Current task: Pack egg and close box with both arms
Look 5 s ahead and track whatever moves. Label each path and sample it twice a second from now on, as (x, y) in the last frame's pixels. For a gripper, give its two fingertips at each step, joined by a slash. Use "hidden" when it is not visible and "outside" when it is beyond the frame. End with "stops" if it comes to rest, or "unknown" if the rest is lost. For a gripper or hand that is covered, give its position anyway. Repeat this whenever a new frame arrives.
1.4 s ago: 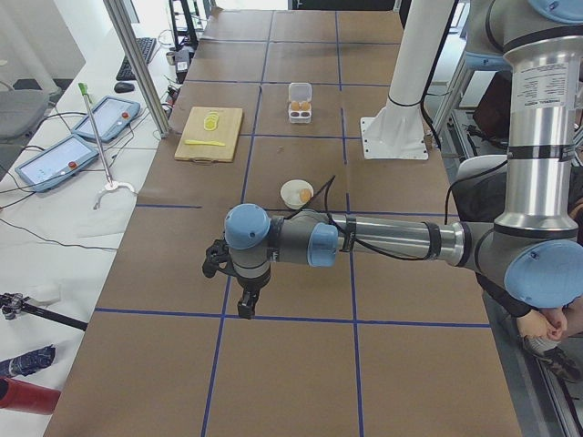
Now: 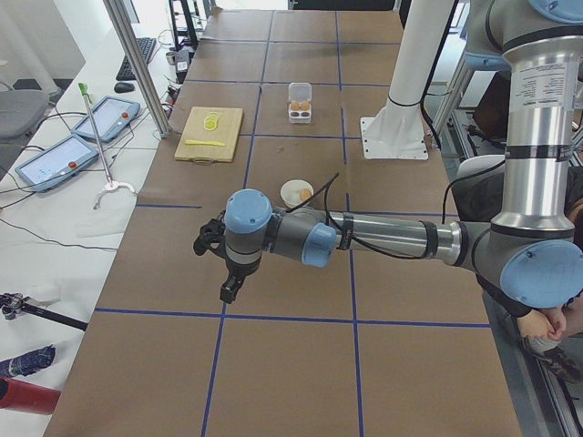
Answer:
robot's left gripper: (231, 296)/(248, 268) (200, 265)/(224, 243) (200, 245)/(224, 224) (227, 214)/(243, 194) (262, 190)/(275, 171) (282, 189)/(295, 172) (286, 193)/(301, 180) (288, 195)/(303, 185) (291, 198)/(306, 188) stops

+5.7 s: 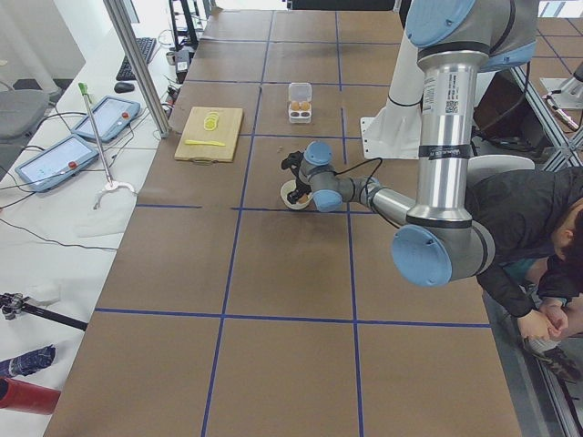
brown egg: (303, 198) (298, 196) (293, 193) (288, 169) (282, 145) (287, 116) (292, 106) (296, 109) (300, 110) stops
robot's left gripper: (294, 203)/(306, 194) (294, 203)/(306, 195) (295, 197)/(304, 191) (289, 174)/(299, 169) (284, 143)/(293, 138) (284, 108)/(292, 102) (292, 102)/(300, 95) (295, 105)/(303, 99) (296, 109)/(304, 103) stops

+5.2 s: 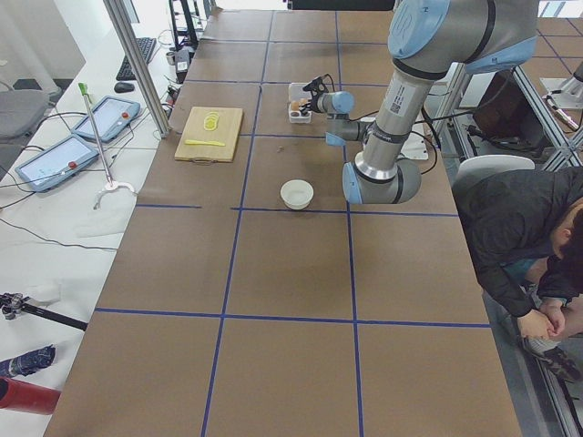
robot's left gripper: (301, 107)/(308, 102) (301, 107)/(309, 101) (301, 107)/(309, 101) (301, 102)/(311, 95) (297, 94)/(311, 86) (284, 113)/(299, 101) (253, 143)/(265, 129) (231, 191)/(239, 175) (227, 258)/(236, 231) (255, 302)/(260, 270) (254, 302)/(260, 269)
robot's right gripper: (290, 10)/(286, 4) (290, 9)/(286, 3) (290, 9)/(286, 3) (290, 9)/(286, 3) (290, 9)/(286, 4) (290, 9)/(286, 3) (290, 9)/(286, 3) (290, 9)/(285, 3) (288, 7)/(285, 1) (287, 14)/(286, 9) (291, 48)/(291, 40)

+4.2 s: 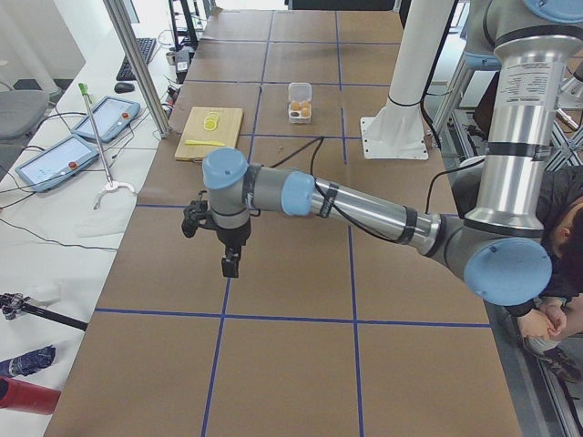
robot's left gripper: (240, 283)/(247, 253) (256, 304)/(261, 271) (253, 301)/(259, 269) (252, 299)/(258, 267) (252, 300)/(258, 267) (252, 300)/(258, 267) (253, 302)/(259, 269) (254, 304)/(260, 271) (256, 305)/(261, 273) (257, 313)/(262, 280) (256, 316)/(261, 283)
robot's right gripper: (287, 6)/(285, 1) (288, 24)/(287, 18) (293, 60)/(293, 52) (299, 91)/(299, 81) (297, 97)/(298, 89) (291, 89)/(293, 79) (284, 73)/(283, 62) (279, 38)/(276, 27) (287, 9)/outside (300, 5)/outside (300, 5)/outside

